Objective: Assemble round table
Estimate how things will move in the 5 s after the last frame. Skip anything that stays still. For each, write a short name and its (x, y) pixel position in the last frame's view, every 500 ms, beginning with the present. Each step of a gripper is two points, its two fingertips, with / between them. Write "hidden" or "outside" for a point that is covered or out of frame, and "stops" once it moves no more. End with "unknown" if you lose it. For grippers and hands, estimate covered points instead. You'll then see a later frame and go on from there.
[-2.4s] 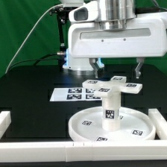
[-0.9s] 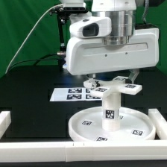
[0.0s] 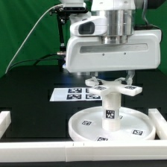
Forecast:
gripper: (102, 90)/(122, 89) (103, 89)/(121, 91) (108, 88)/(117, 93) (108, 86)/(117, 91) (103, 78)/(126, 80) (99, 79)/(129, 79) (98, 81)/(127, 79) (98, 82)/(127, 80) (96, 88)/(125, 87) (99, 90)/(122, 89) (102, 89)/(122, 90)

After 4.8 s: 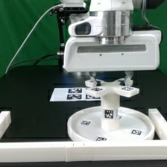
gripper: (100, 90)/(120, 89) (103, 89)/(121, 91) (107, 88)/(117, 92) (109, 87)/(115, 92) (103, 77)/(124, 80) (101, 79)/(131, 78) (97, 81)/(126, 78) (96, 83)/(125, 80) (98, 88)/(127, 86) (102, 88)/(122, 87) (104, 86)/(121, 88)

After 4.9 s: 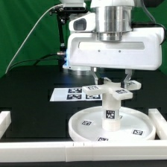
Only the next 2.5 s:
gripper: (103, 87)/(122, 88) (105, 85)/(118, 89) (110, 85)/(115, 89) (113, 85)/(111, 90) (115, 84)/(110, 90) (119, 68)/(116, 72)

